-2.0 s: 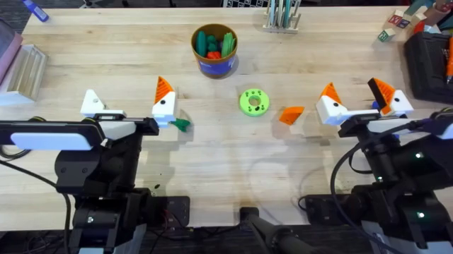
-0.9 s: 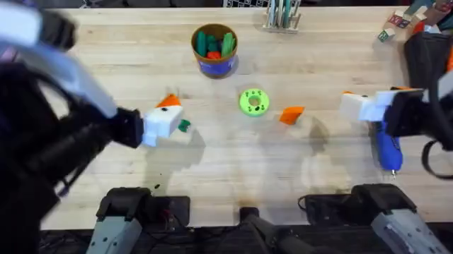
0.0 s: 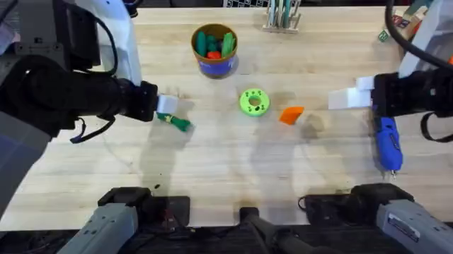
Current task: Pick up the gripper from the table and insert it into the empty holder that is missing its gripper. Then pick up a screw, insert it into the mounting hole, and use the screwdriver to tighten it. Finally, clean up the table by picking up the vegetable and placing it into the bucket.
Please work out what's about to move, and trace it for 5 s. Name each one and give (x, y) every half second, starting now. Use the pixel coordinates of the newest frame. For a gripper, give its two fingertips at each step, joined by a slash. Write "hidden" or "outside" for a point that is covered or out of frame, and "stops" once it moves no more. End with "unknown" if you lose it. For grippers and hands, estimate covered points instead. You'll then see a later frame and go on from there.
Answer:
orange gripper finger: (291, 115) (291, 115) (291, 115) (291, 115) (291, 115) (291, 115) (291, 115) (291, 115) (292, 115) (263, 112) (214, 109)
left gripper: (117, 95)/(159, 102) (164, 56)/(234, 97) (167, 36)/(244, 87) (175, 74)/(241, 117) (183, 91)/(241, 132) (185, 93)/(242, 133) (185, 93)/(242, 133) (185, 93)/(241, 133) (185, 93)/(241, 133) (187, 94)/(242, 135) (189, 95)/(244, 138)
right gripper: (335, 103)/(375, 95) (335, 105)/(375, 97) (335, 105)/(375, 97) (335, 105)/(375, 97) (335, 105)/(375, 97) (333, 101)/(373, 93) (312, 112)/(348, 103) (293, 122)/(319, 109) (292, 119)/(303, 110) (266, 112)/(271, 110) (220, 105)/(226, 109)

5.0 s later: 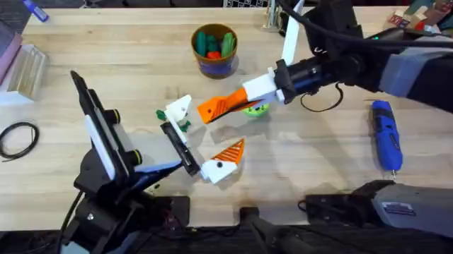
orange gripper finger: (214, 109) (208, 108) (202, 107) (196, 106) (193, 105) (190, 103) (191, 104) (195, 107) (205, 111) (209, 115) (210, 116)
left gripper: (189, 95)/(244, 138) (188, 95)/(243, 137) (187, 96)/(242, 135) (186, 96)/(241, 133) (183, 95)/(239, 130) (181, 94)/(237, 126) (183, 95)/(238, 128) (187, 96)/(241, 134) (218, 106)/(247, 146) (228, 113)/(250, 154) (229, 114)/(250, 155)
right gripper: (220, 105)/(226, 109) (214, 103)/(219, 108) (207, 101)/(213, 107) (200, 99)/(206, 107) (194, 99)/(201, 106) (188, 98)/(196, 105) (187, 98)/(197, 107) (190, 100)/(202, 110) (192, 100)/(209, 108) (202, 90)/(218, 98) (227, 86)/(241, 90)

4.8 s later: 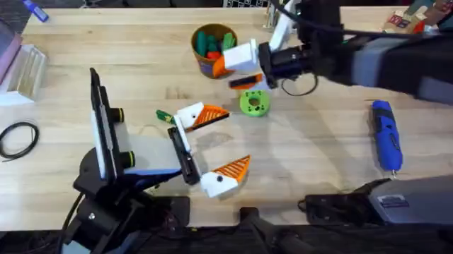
right gripper: (214, 77)/(230, 85) (245, 99)/(258, 97) (252, 111)/(263, 104) (255, 110)/(261, 106) (256, 106)/(260, 103) (256, 87)/(259, 85) (223, 94)/(227, 91) (196, 117)/(200, 114) (191, 121)/(195, 118) (191, 118)/(195, 115) (190, 119)/(198, 113)

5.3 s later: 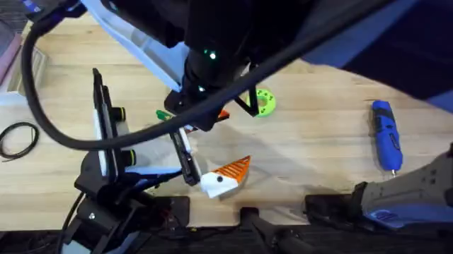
orange gripper finger: (210, 116) (210, 116) (210, 116) (210, 116) (213, 125) (218, 133) stops
small black screw: hidden hidden hidden (194, 115) (197, 126) (201, 134) stops
left gripper: (229, 114)/(250, 155) (229, 114)/(250, 155) (229, 114)/(250, 155) (229, 114)/(250, 155) (233, 122)/(243, 140) (237, 129)/(238, 131) stops
right gripper: (188, 122)/(202, 111) (211, 118)/(230, 105) (234, 115)/(257, 99) (257, 111)/(284, 92) (269, 127)/(290, 101) (272, 125)/(293, 98) (309, 107)/(341, 95) (360, 107)/(402, 107) (367, 120)/(410, 119) (360, 126)/(402, 125) (374, 122)/(396, 122)

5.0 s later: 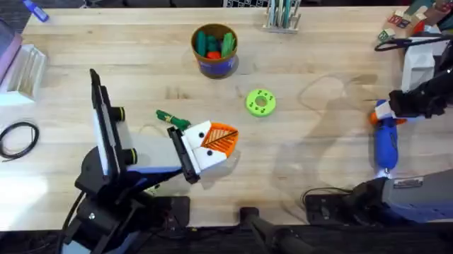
blue electric screwdriver: (386, 135) (396, 101) (393, 67) (336, 40) (263, 41) (216, 55) (194, 60) (189, 61) stops
right gripper: (374, 122)/(396, 122) (387, 86)/(409, 87) (391, 46)/(411, 49) (342, 5)/(361, 8) (258, 8)/(276, 2) (199, 34)/(209, 15) (172, 46)/(180, 23) (167, 51)/(175, 28) (166, 54)/(173, 30) (165, 56)/(172, 31) (165, 57)/(172, 32)

